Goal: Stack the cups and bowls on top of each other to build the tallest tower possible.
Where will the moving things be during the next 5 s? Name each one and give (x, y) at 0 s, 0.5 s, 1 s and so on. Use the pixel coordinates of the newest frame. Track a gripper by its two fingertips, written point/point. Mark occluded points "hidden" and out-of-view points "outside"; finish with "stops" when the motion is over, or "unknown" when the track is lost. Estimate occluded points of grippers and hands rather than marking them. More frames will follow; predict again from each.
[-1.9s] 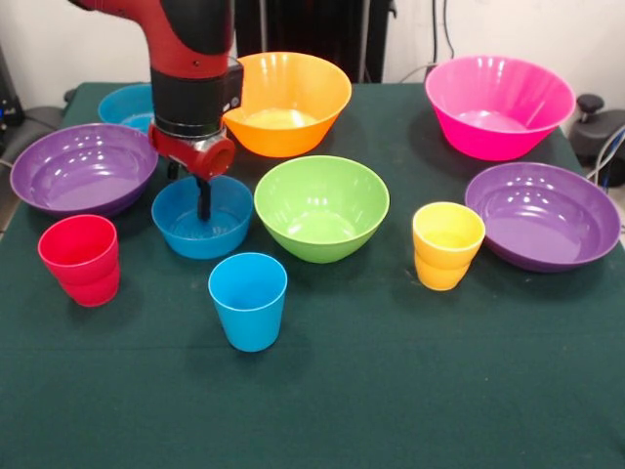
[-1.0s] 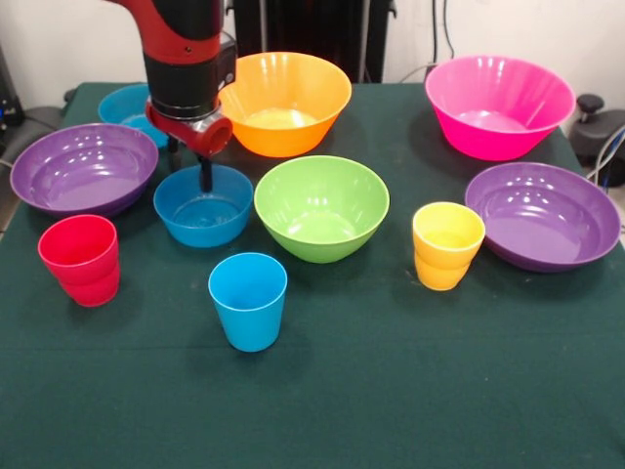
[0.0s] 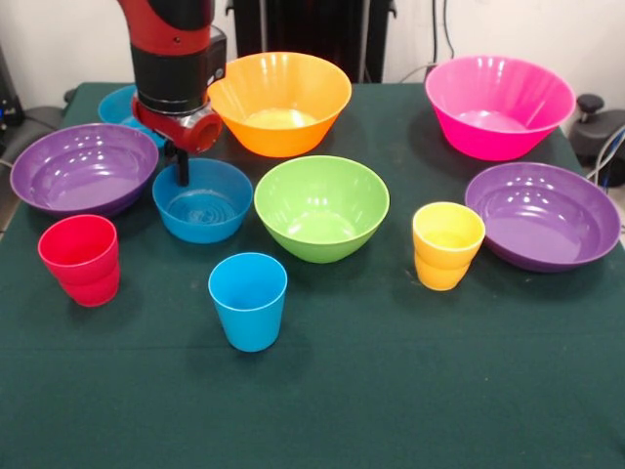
translucent blue bowl: (202, 200) (203, 200) (213, 190) (214, 188) (215, 184) (216, 169) (213, 162) (202, 185) (204, 208) (214, 210) (221, 207)
robot gripper: (175, 176)/(184, 185) (174, 177)/(182, 186) (178, 167)/(186, 175) (178, 164)/(186, 172) (178, 159)/(186, 166) (177, 145)/(186, 152) (170, 139)/(179, 146) (156, 159)/(167, 167) (154, 182)/(165, 190) (161, 186)/(173, 192) (166, 183)/(177, 190)

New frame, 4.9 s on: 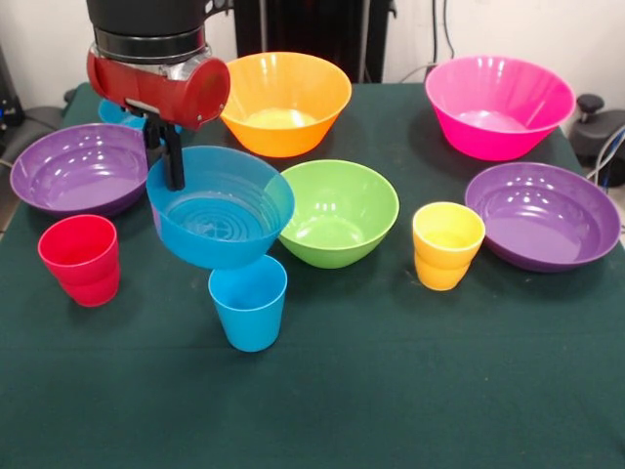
translucent blue bowl: (220, 206) (228, 210) (238, 217) (254, 235) (265, 250) (269, 261) (273, 268) (272, 272) (261, 273) (256, 272) (264, 263)
robot gripper: (164, 182)/(176, 189) (173, 187)/(184, 193) (184, 194)/(195, 201) (201, 212)/(212, 219) (213, 229)/(224, 236) (217, 244)/(228, 252) (219, 252)/(230, 260) (220, 255)/(230, 263) (210, 255)/(221, 263) (206, 254)/(218, 261) (217, 241)/(228, 249)

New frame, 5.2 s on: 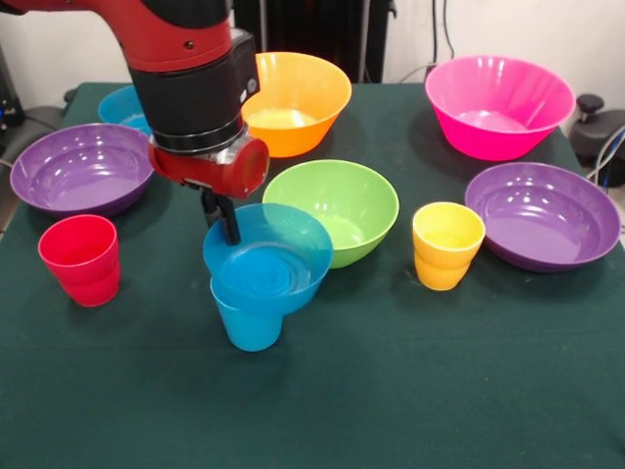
translucent blue bowl: (268, 258) (272, 241) (270, 240) (271, 245) (269, 248) (269, 248) (268, 248) (255, 251) (243, 255) (246, 258) (248, 258)
robot gripper: (222, 235)/(233, 243) (222, 223)/(233, 230) (219, 226)/(229, 232) (218, 232)/(229, 239) (215, 235)/(226, 242) (215, 235)/(225, 242) (214, 235)/(225, 242) (202, 235)/(213, 242) (191, 238)/(203, 245) (195, 241)/(206, 247) (196, 241)/(208, 248)

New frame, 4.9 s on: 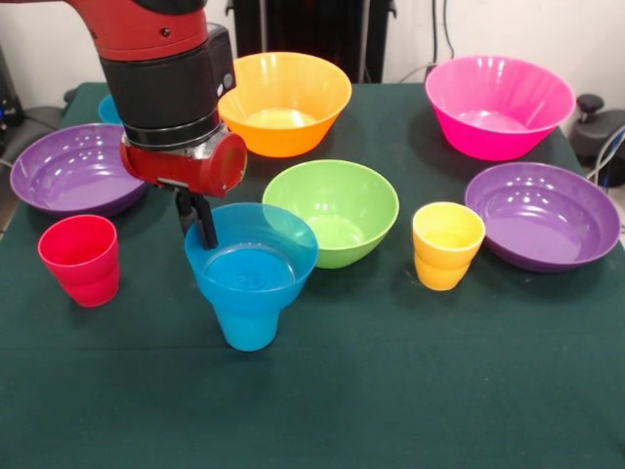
translucent blue bowl: (251, 258) (235, 257) (209, 254) (216, 253) (221, 252) (226, 252) (230, 255) (235, 257) stops
robot gripper: (199, 241)/(211, 248) (184, 239)/(196, 245) (161, 234)/(172, 241) (174, 230)/(185, 237) (183, 228)/(193, 235) (187, 229)/(197, 237) (190, 236)/(201, 243) (190, 241)/(201, 248) stops

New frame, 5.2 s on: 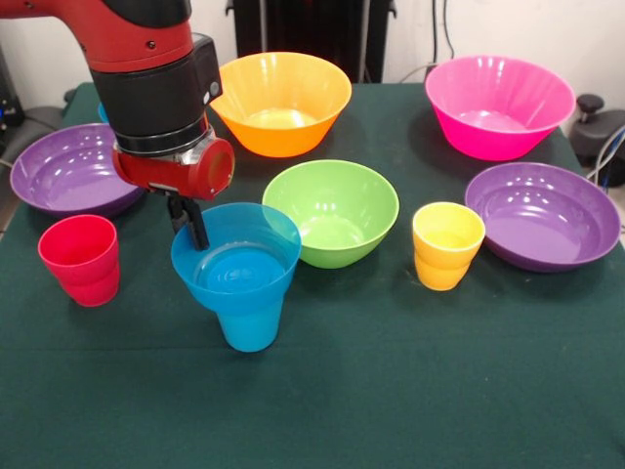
translucent blue bowl: (236, 258) (237, 258) (239, 259) (241, 260) (242, 261) (250, 263) stops
robot gripper: (190, 242)/(201, 249) (191, 243)/(202, 250) (191, 244)/(202, 251) (192, 246)/(203, 253) (194, 246)/(205, 253) (202, 246)/(213, 253) (204, 246)/(215, 253) (204, 246)/(215, 253) (186, 245)/(232, 256) (188, 243)/(236, 256) (190, 241)/(238, 254)

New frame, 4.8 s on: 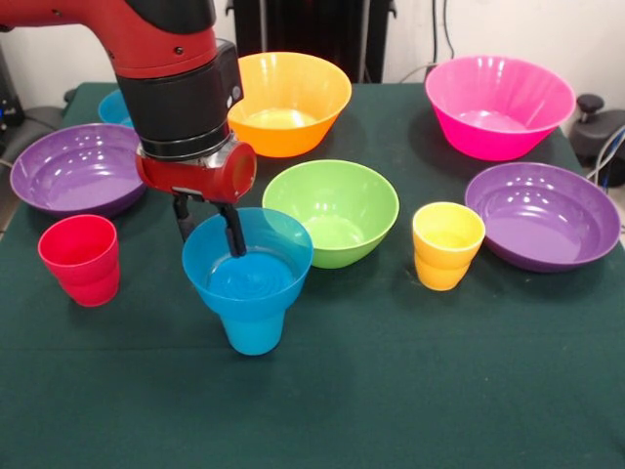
robot gripper: (190, 242)/(238, 256) (189, 238)/(238, 249) (185, 211)/(237, 220) (156, 162)/(210, 172) (148, 102)/(199, 113) (170, 82)/(222, 92) (126, 107)/(174, 117) (117, 152)/(164, 162) (132, 201)/(178, 211) (139, 224)/(185, 233) (119, 227)/(169, 236)

